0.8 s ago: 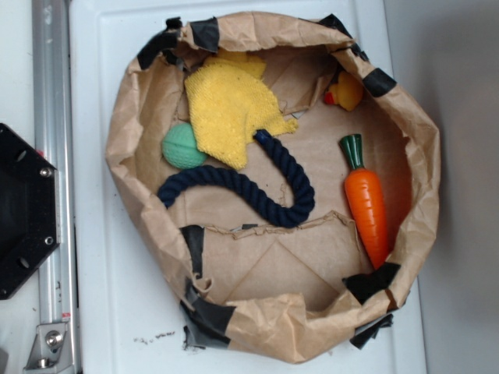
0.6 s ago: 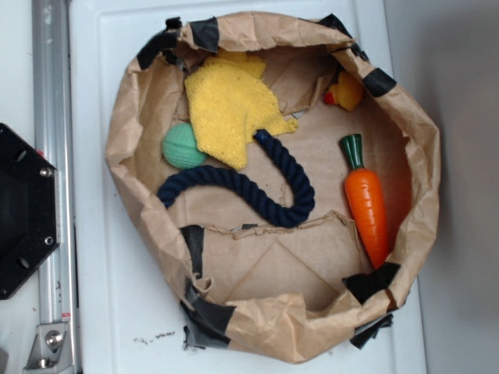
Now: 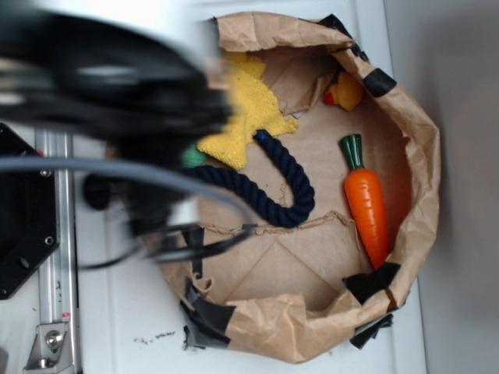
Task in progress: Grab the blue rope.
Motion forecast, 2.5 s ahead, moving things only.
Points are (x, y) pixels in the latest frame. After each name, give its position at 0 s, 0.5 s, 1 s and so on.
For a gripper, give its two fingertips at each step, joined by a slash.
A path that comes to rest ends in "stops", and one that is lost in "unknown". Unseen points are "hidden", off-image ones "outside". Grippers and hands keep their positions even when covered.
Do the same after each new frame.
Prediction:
black robot gripper: (201, 150)/(140, 143) (283, 164)/(222, 156) (333, 185)/(273, 174) (335, 210)/(279, 196) (324, 214)/(271, 197) (309, 215)/(271, 201)

